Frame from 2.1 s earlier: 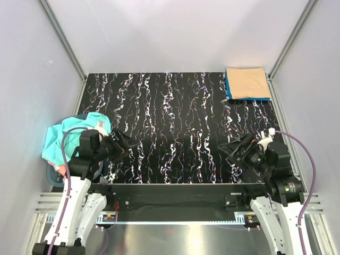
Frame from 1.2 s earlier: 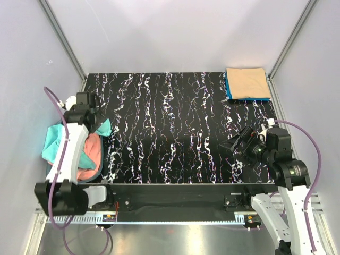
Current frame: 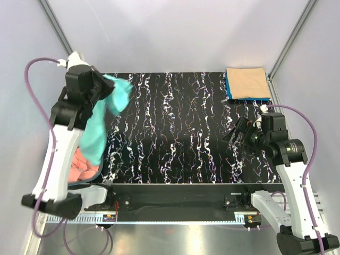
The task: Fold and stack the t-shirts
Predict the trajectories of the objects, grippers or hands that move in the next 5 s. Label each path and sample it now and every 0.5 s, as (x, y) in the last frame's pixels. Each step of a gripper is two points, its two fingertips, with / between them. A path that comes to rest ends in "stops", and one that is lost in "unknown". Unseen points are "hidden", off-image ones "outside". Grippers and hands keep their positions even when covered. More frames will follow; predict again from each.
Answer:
turquoise t-shirt: (98, 118) (175, 135) (184, 142) (184, 142) (184, 142) (184, 142) (185, 122) (182, 84) (182, 92) (185, 116) (188, 140)
robot's left gripper: (112, 81)/(112, 81) (159, 141)/(177, 141) (136, 128)/(150, 125) (129, 119)/(142, 116) (130, 115)/(141, 113) (135, 115)/(139, 114) (135, 107)/(135, 107) (121, 57)/(121, 57) (120, 125)/(122, 124) (111, 144)/(126, 136) (129, 148)/(141, 143)
robot's right gripper: (224, 139)/(239, 147) (218, 143)/(233, 151) (212, 147)/(225, 157) (219, 127)/(232, 136) (222, 121)/(233, 127) (223, 123)/(231, 128) (229, 113)/(229, 113) (243, 69)/(243, 69) (240, 128)/(240, 128) (230, 159)/(238, 166) (224, 153)/(231, 160)

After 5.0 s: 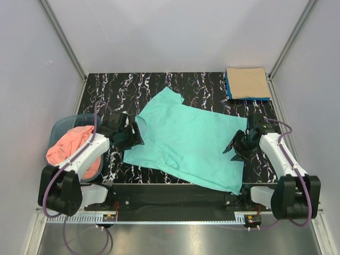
turquoise t-shirt: (189, 142) (186, 136) (183, 130) (183, 126) stops
robot's left gripper: (131, 147)/(143, 143) (138, 137)/(150, 133) (135, 126)/(145, 120) (127, 118)/(138, 114) (139, 129)/(147, 129) (141, 130)/(147, 130) (142, 128)/(148, 127) (143, 127)/(147, 127) (143, 127)/(143, 127) (141, 125)/(141, 125) (145, 127)/(145, 127)
robot's right gripper: (224, 153)/(231, 159) (223, 143)/(230, 148) (216, 128)/(223, 132) (218, 116)/(227, 121) (223, 135)/(234, 140) (222, 140)/(232, 146) (221, 140)/(231, 145) (220, 141)/(230, 147) (230, 148)/(236, 153) (236, 158)/(239, 163) (233, 161)/(236, 169)

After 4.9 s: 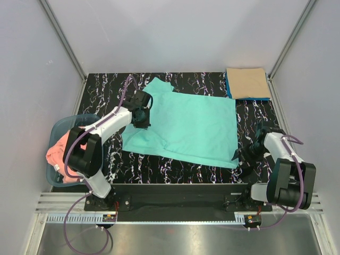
turquoise t-shirt: (183, 126) (183, 126) (181, 118) (180, 110) (176, 105) (170, 75) (167, 52) (171, 93) (169, 132) (168, 142) (168, 140)
robot's left gripper: (145, 127)/(145, 127) (145, 127)/(145, 127) (140, 119)/(140, 119) (128, 92)/(128, 92) (115, 75)/(115, 75) (98, 5)/(98, 5) outside (102, 109)/(102, 109) (113, 160)/(113, 160) (122, 163)/(122, 163) (124, 147)/(124, 147)
robot's right gripper: (233, 160)/(237, 168) (232, 164)/(234, 167) (237, 154)/(237, 154) (243, 124)/(243, 124) (249, 98)/(249, 98) (244, 34)/(244, 34) (244, 33)/(244, 33) (229, 113)/(229, 113) (230, 159)/(230, 159) (231, 165)/(231, 165) (230, 160)/(230, 160)

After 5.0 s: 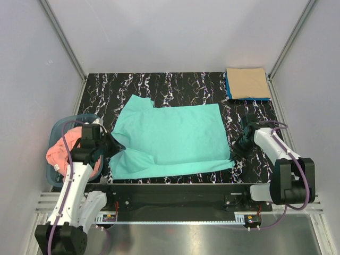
robot's left gripper: (124, 147)/(124, 147) (126, 140)/(126, 140) (126, 137)/(126, 137) (123, 135)/(123, 135) (123, 135)/(123, 135) (123, 135)/(123, 135) stops
robot's right gripper: (230, 160)/(230, 160) (231, 156)/(231, 156) (230, 152)/(230, 152) (229, 148)/(229, 148) (228, 145)/(228, 145) (228, 143)/(228, 143) (227, 141)/(227, 141) stops

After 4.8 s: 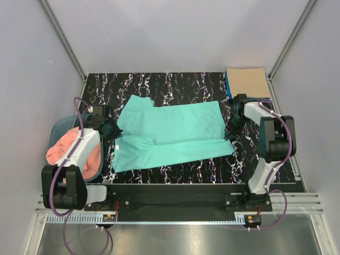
turquoise t-shirt: (169, 134) (169, 134) (169, 134) (172, 134) (177, 134) (182, 135) stops
robot's left gripper: (120, 135)/(120, 135) (111, 136)/(127, 128) (122, 150)/(127, 147) (130, 153)/(134, 152) (129, 142)/(143, 139) (134, 135)/(139, 135) (140, 131)/(145, 131) (140, 131)/(144, 131) (141, 131)/(143, 131) stops
robot's right gripper: (225, 140)/(225, 140) (224, 136)/(231, 140) (214, 138)/(223, 141) (214, 148)/(222, 152) (223, 153)/(233, 159) (224, 147)/(235, 153) (224, 149)/(236, 155) (224, 150)/(236, 156) (226, 150)/(238, 156) (231, 144)/(241, 149) (234, 146)/(239, 148)

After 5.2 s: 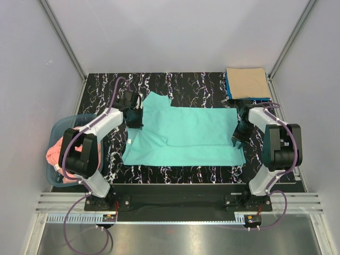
robot's left gripper: (141, 128)/(141, 128) (142, 126)/(142, 126) (132, 126)/(144, 127) (140, 150)/(140, 150) (135, 156)/(135, 156) (127, 163)/(127, 163) (127, 163)/(127, 163) (127, 163)/(127, 163) (126, 163)/(126, 163) (124, 161)/(124, 161) (124, 152)/(127, 151)
robot's right gripper: (235, 146)/(239, 148) (237, 147)/(240, 148) (234, 142)/(245, 146) (200, 142)/(200, 142) (158, 152)/(158, 152) (146, 162)/(146, 162) (146, 166)/(146, 166) (169, 173)/(169, 173) (195, 167)/(195, 167) (214, 168)/(214, 168) (230, 146)/(230, 146)

